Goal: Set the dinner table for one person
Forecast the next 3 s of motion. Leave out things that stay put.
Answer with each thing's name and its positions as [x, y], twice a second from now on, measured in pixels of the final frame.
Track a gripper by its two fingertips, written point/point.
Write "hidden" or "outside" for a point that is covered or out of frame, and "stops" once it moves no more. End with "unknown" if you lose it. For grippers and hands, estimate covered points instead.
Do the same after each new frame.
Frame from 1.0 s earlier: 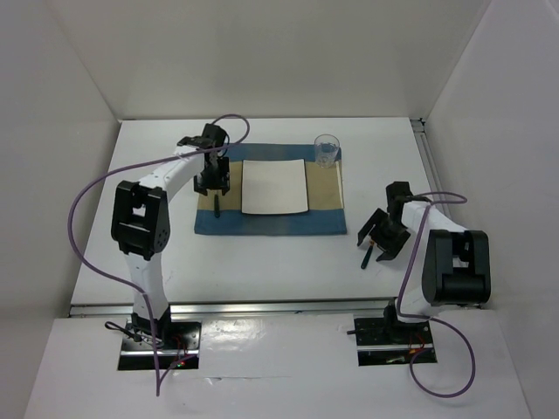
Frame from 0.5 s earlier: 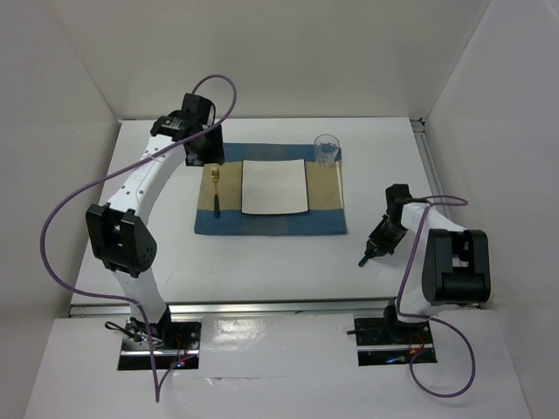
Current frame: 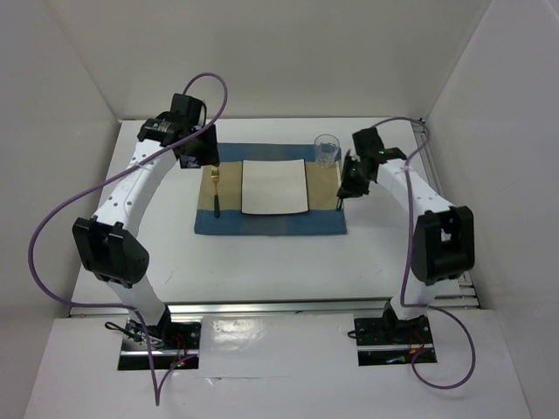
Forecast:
gold knife with dark handle: [344, 183] [328, 197] [324, 199] stops
robot's left gripper: [200, 166]/[218, 164] [197, 177]/[214, 174] [196, 179]/[214, 176] [195, 179]/[212, 176] [197, 177]/[213, 175] stops
robot's right gripper: [340, 195]/[344, 197] [326, 210]/[330, 211] [325, 209]/[328, 209] [318, 204]/[335, 206] [328, 181]/[356, 187] [341, 176]/[367, 184] [325, 183]/[352, 188]

